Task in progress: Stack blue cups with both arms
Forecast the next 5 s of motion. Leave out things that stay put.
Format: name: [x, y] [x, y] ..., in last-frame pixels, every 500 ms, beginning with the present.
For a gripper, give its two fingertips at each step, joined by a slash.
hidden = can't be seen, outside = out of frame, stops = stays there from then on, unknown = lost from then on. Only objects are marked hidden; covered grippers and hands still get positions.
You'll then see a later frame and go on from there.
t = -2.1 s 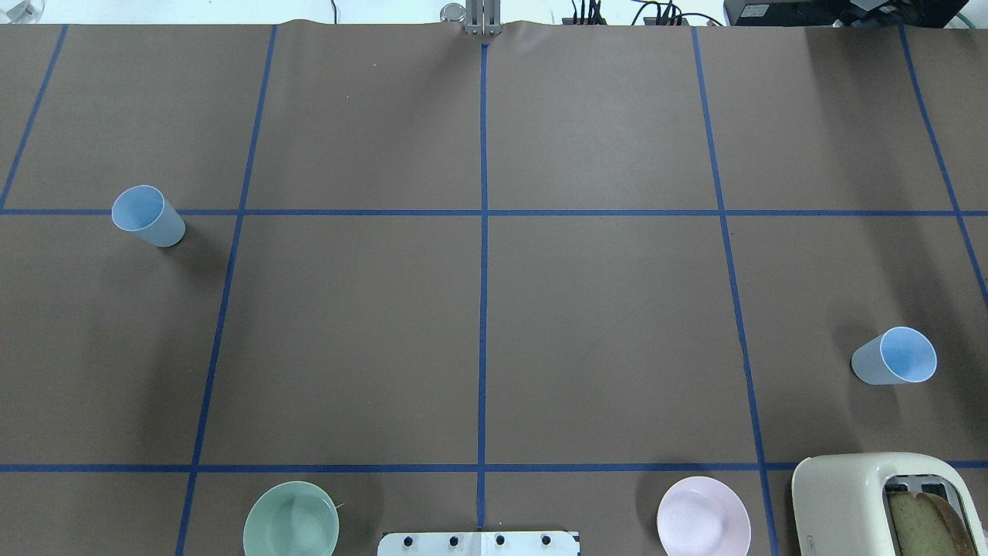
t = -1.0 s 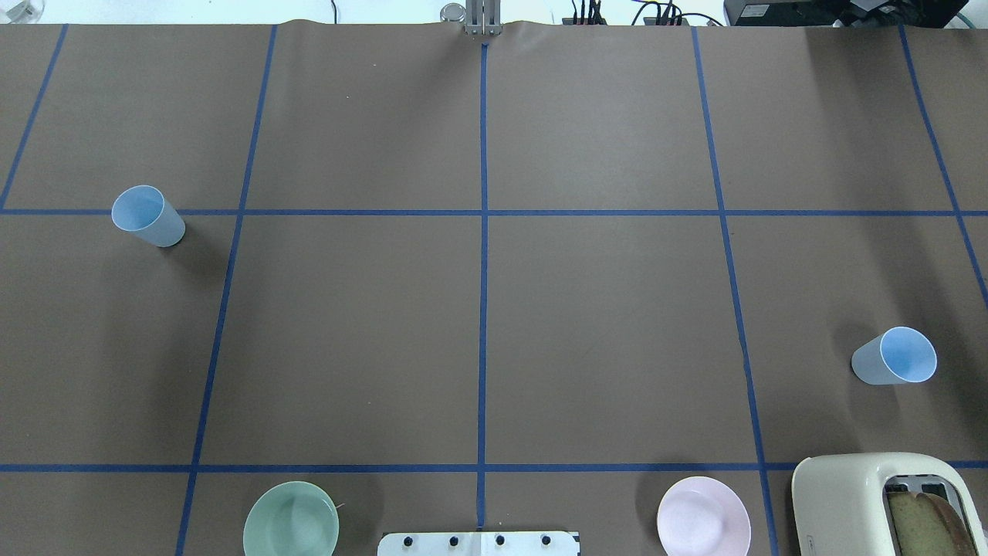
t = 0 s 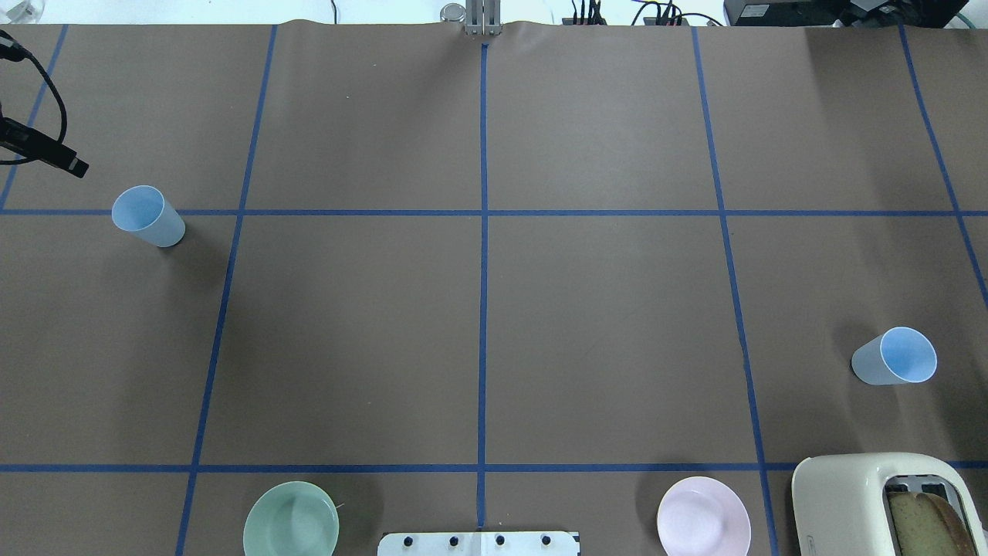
light blue cup: [148, 216] [148, 216] [148, 216] [148, 216] [148, 216] [148, 216] [151, 212] [163, 206] [171, 202] [178, 195] [215, 171]
robot's left gripper: [33, 150]/[82, 169] [54, 159]/[100, 178] [71, 168]/[116, 186] [83, 178]/[126, 197] [96, 184]/[138, 203] [113, 194]/[139, 205] [133, 203]/[135, 204] [147, 197]/[149, 198] [153, 195]/[154, 196] [167, 183]/[168, 183] [194, 168]/[195, 168]
robot's right gripper: [986, 275]/outside [969, 300]/outside [956, 324]/outside [952, 341]/outside [955, 350]/outside [963, 361]/outside [965, 365]/outside [942, 353]/outside [916, 339]/[967, 334] [908, 338]/[960, 333] [905, 341]/[956, 336]

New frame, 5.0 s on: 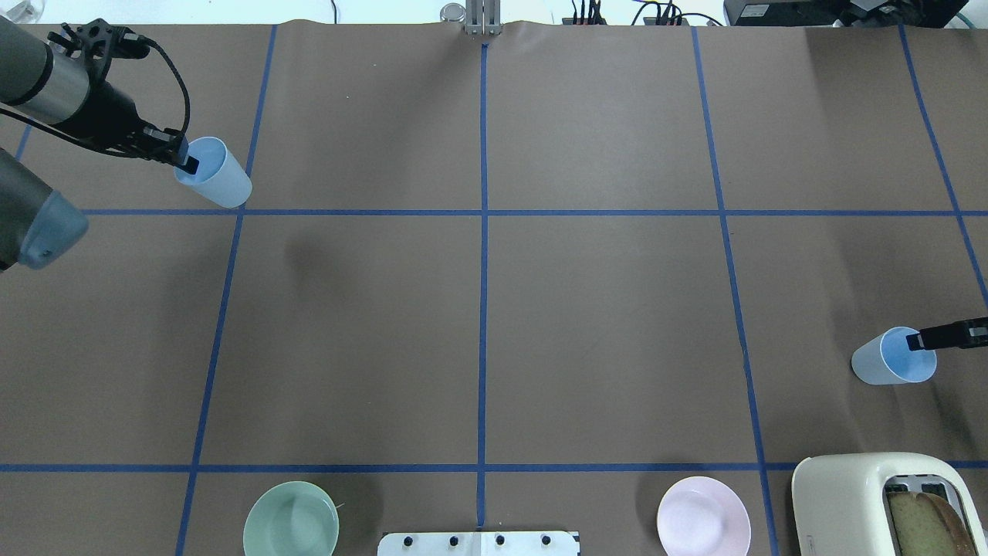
light blue cup: [213, 171] [241, 167] [262, 165] [282, 163] [307, 166] [340, 178] [406, 236] [466, 289] [477, 303] [479, 310] [480, 315]
light blue cup: [894, 357] [894, 357] [893, 355] [893, 352] [892, 346] [891, 334] [867, 260] [846, 191] [841, 176] [841, 169] [827, 152]
robot's left gripper: [191, 168]/[193, 168] [220, 165]/[222, 165] [234, 158]/[236, 158] [254, 161]/[256, 161] [285, 164]/[287, 164] [355, 198]/[357, 198] [415, 246]/[417, 246] [440, 284]/[442, 284] [452, 304]/[454, 304] [452, 307]/[454, 307] [432, 304]/[474, 303]
robot's right gripper: [905, 341]/[956, 336] [904, 346]/[949, 340] [907, 348]/[934, 345] [914, 348]/[916, 348] [908, 342]/[910, 341] [905, 311]/[907, 311] [885, 249]/[887, 250] [868, 191]/[870, 192] [864, 176]/[867, 176] [866, 174]/[868, 174] [855, 154]/[858, 154]

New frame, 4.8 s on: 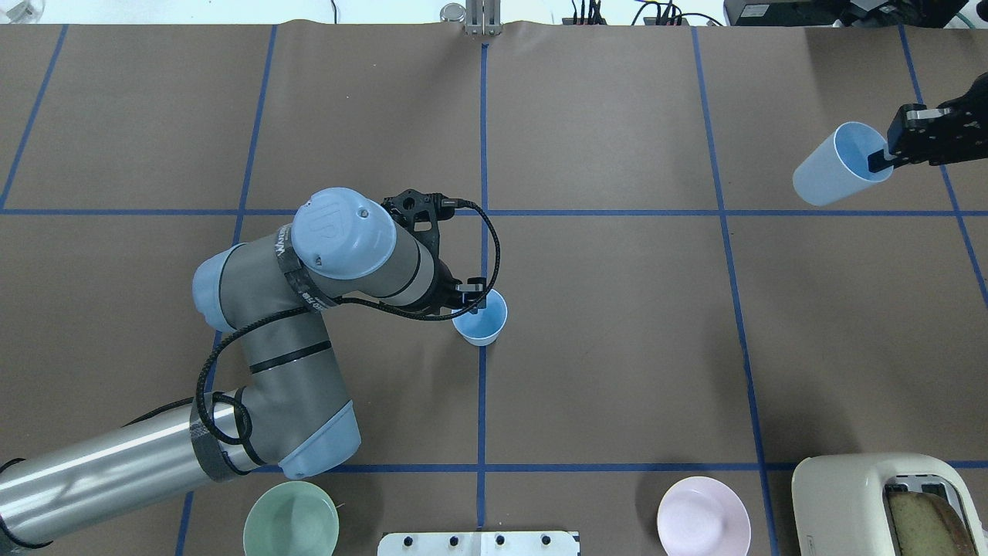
light blue cup: [841, 164] [790, 138] [699, 149] [634, 184] [568, 219] [519, 242] [483, 258] [472, 280] [477, 300] stops
robot's left gripper: [446, 306]/[464, 305] [398, 281]/[455, 280] [297, 215]/[351, 219] [200, 174]/[252, 184] [139, 157]/[190, 170] [103, 153]/[155, 168] [55, 146]/[104, 163] [15, 139]/[63, 158] outside/[24, 147] stops
robot's right gripper: [864, 166]/[867, 166] [813, 138]/[816, 139] [705, 163]/[708, 164] [640, 198]/[643, 199] [594, 234]/[597, 234] [535, 239]/[538, 240] [509, 259]/[512, 259] [498, 286]/[501, 287] [505, 299]/[508, 300] stops

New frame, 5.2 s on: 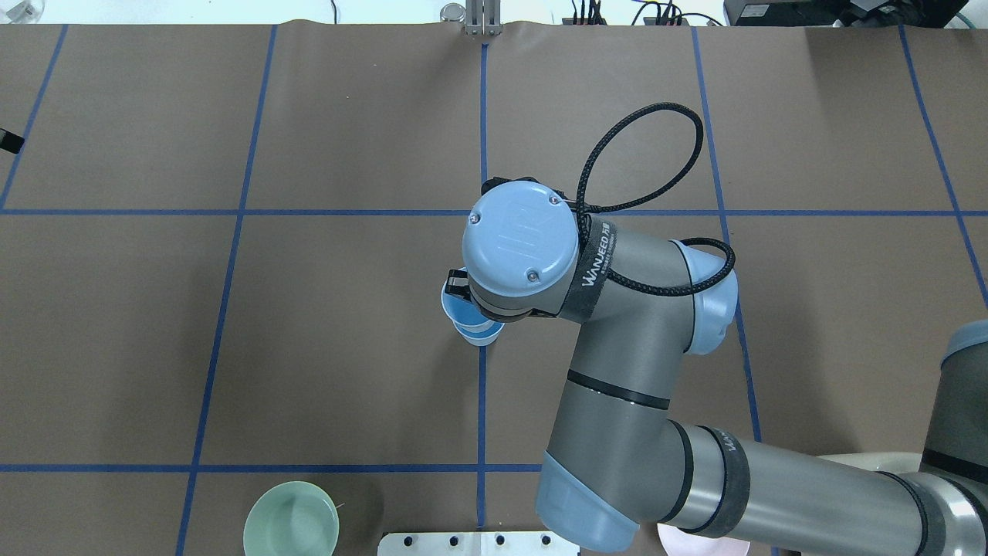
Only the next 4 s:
robot's left gripper: outside/[20, 146] outside/[20, 147] outside/[15, 146] outside outside outside outside stops
robot's right gripper: [498, 303]/[500, 304] [493, 295]/[499, 297] [477, 266]/[534, 279] [557, 180]/[626, 190] [735, 117]/[803, 114] [946, 103]/outside outside outside outside

